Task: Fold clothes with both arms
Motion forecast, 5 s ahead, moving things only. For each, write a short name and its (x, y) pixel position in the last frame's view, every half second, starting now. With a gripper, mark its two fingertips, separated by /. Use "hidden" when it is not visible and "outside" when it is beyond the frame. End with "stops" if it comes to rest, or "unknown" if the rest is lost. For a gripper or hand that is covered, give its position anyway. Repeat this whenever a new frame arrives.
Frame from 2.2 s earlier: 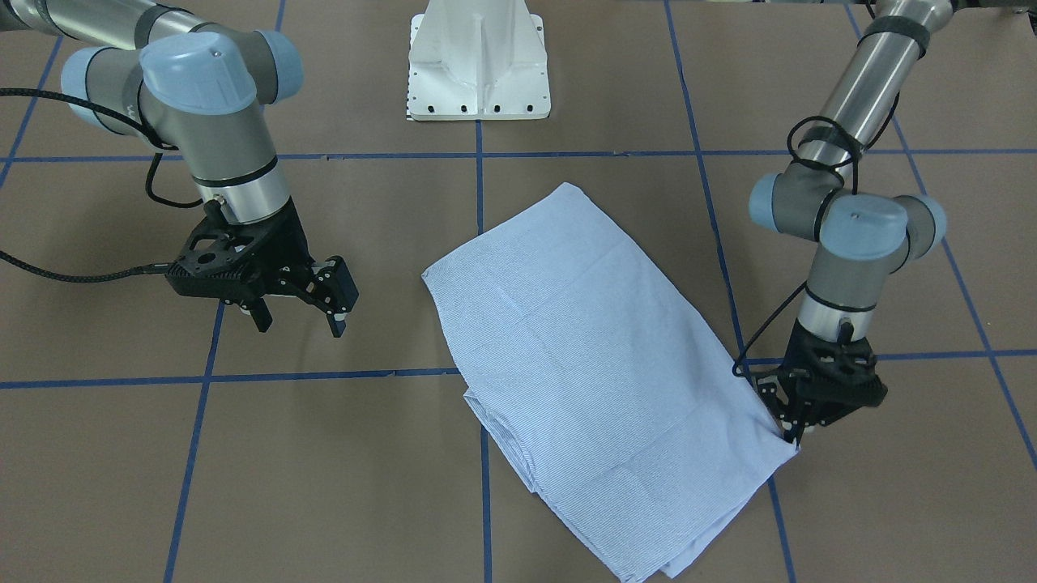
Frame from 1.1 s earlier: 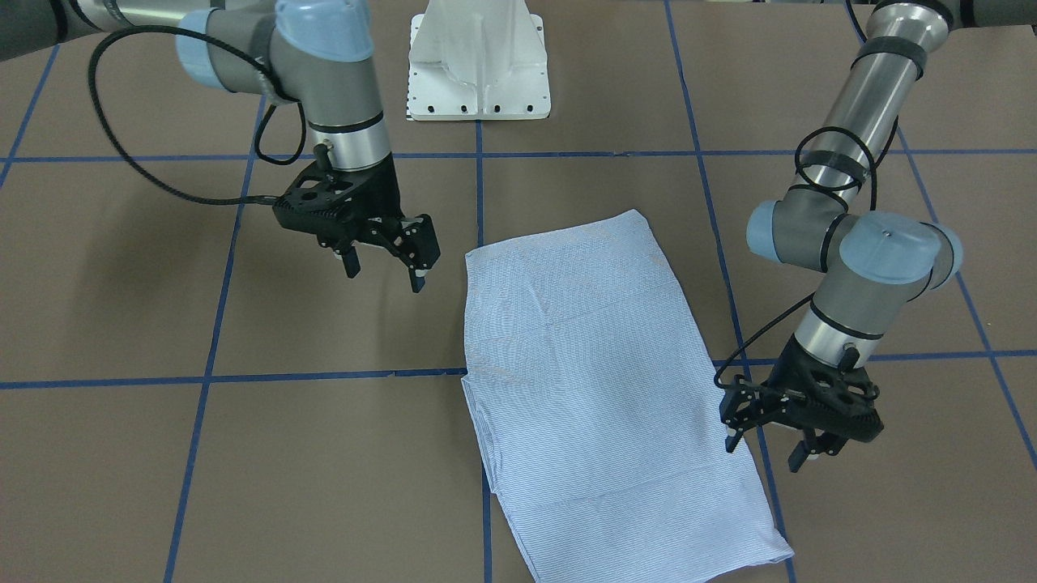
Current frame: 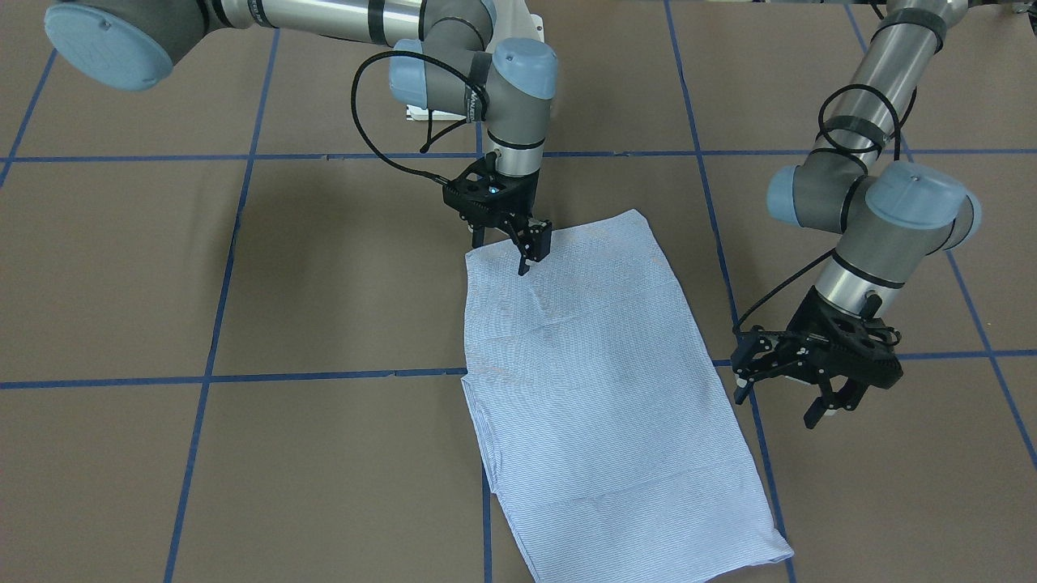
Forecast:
robot's left gripper: (803, 424)/(738, 401) (804, 423)/(739, 400) (804, 422)/(740, 400) (804, 422)/(739, 400) (803, 422)/(739, 399) (802, 411)/(738, 388) (764, 313)/(710, 291) (702, 260)/(655, 247) (672, 250)/(633, 242) (655, 241)/(621, 234) (646, 234)/(615, 227)
robot's right gripper: (521, 272)/(478, 247) (525, 273)/(484, 248) (528, 276)/(491, 253) (524, 276)/(497, 258) (519, 270)/(510, 264) stops

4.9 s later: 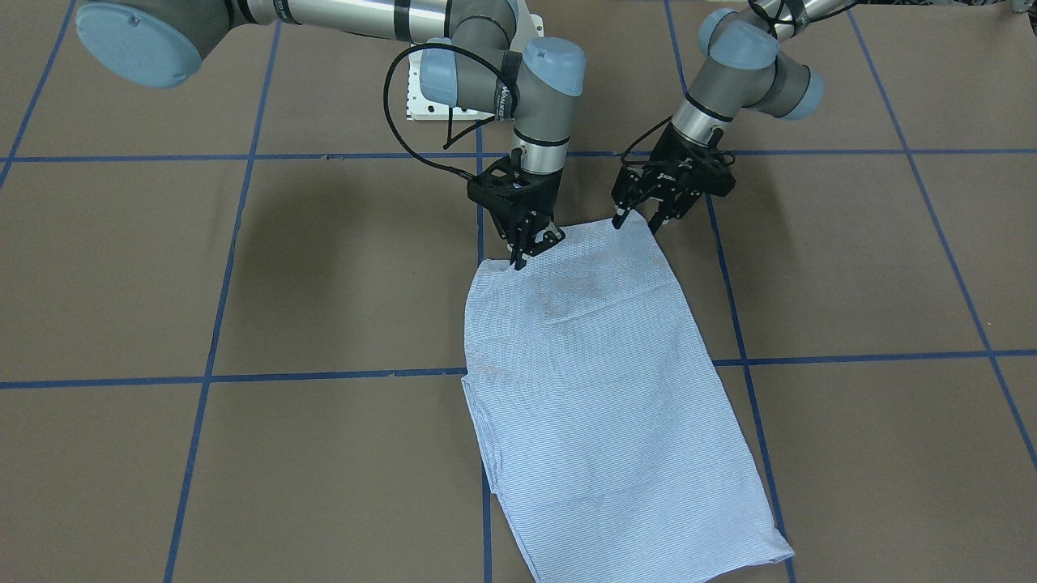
light blue striped garment: (609, 408) (602, 398) (591, 383) (543, 311) (495, 239) (479, 213) (484, 221) (489, 244) (494, 267) (497, 286) (497, 288)
robot's left gripper: (647, 235)/(614, 227) (627, 231)/(626, 231) (596, 194)/(596, 194) (542, 136)/(541, 136) (522, 67)/(522, 66) (525, 26)/(524, 25) (535, 49)/(535, 49) (550, 123)/(549, 123) (587, 209)/(586, 209) (604, 277)/(603, 277) (608, 299)/(608, 299)
robot's right gripper: (518, 267)/(516, 266) (518, 267)/(515, 266) (479, 248)/(477, 247) (426, 159)/(424, 158) (403, 87)/(400, 86) (404, 84)/(402, 84) (410, 126)/(407, 125) (435, 194)/(432, 193) (465, 257)/(462, 256) (478, 308)/(476, 308) (477, 319)/(473, 318)

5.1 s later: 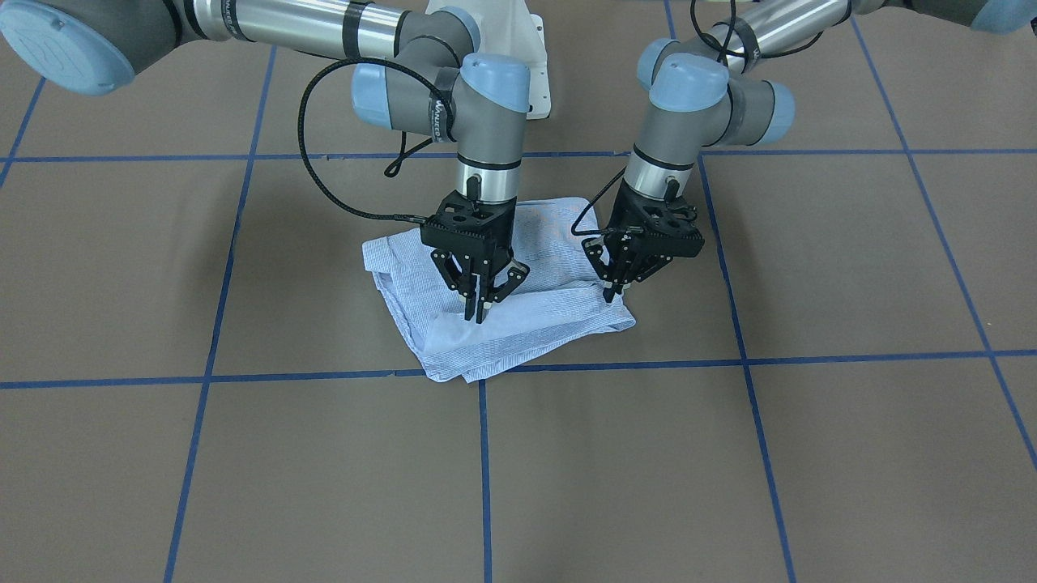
robot's left gripper: (609, 300)/(608, 300) (645, 302)/(605, 293) (665, 297)/(606, 282) (654, 296)/(597, 284) (624, 283)/(569, 278) (634, 322)/(578, 324) (685, 375)/(625, 381) (666, 354)/(602, 349) (687, 329)/(621, 316) (692, 328)/(626, 315) (698, 327)/(633, 315)
robot's right gripper: (478, 320)/(472, 318) (516, 318)/(471, 308) (527, 309)/(468, 299) (478, 339)/(412, 332) (419, 355)/(349, 350) (415, 354)/(345, 349) (415, 352)/(345, 347) (415, 329)/(349, 325) (433, 267)/(374, 259) (438, 246)/(383, 237) (434, 249)/(381, 243)

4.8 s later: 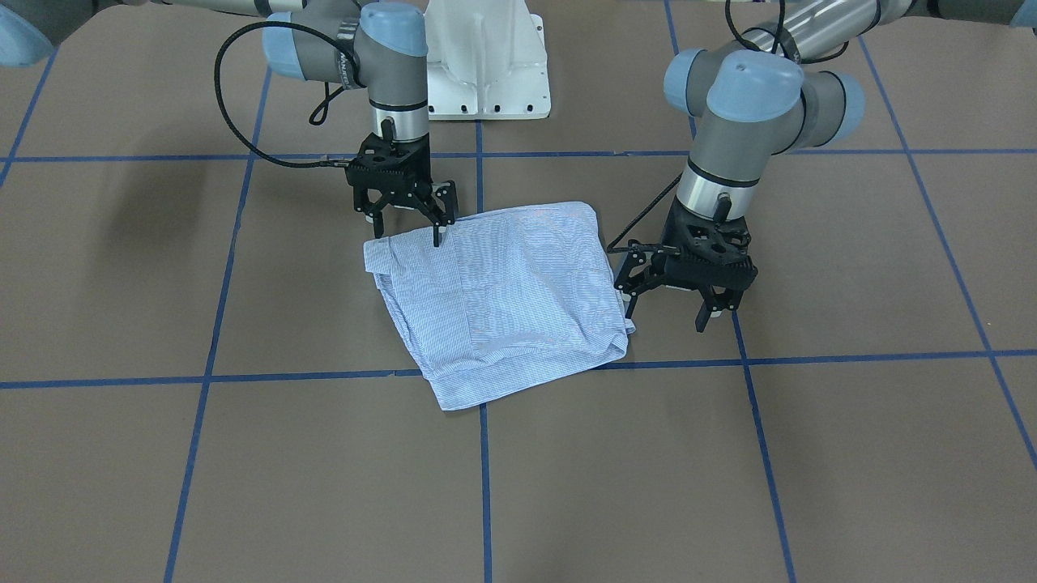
robot's left gripper: (695, 328)/(630, 315) (700, 327)/(636, 315) (699, 326)/(635, 314) (700, 314)/(636, 302) (780, 248)/(716, 230) (961, 216)/(887, 192) outside/(1019, 159) outside outside/(1033, 126) outside outside
robot's right gripper: (435, 245)/(382, 238) (436, 258)/(385, 253) (440, 244)/(386, 242) (407, 220)/(345, 217) (293, 251)/(220, 254) (41, 263)/outside outside outside outside outside outside

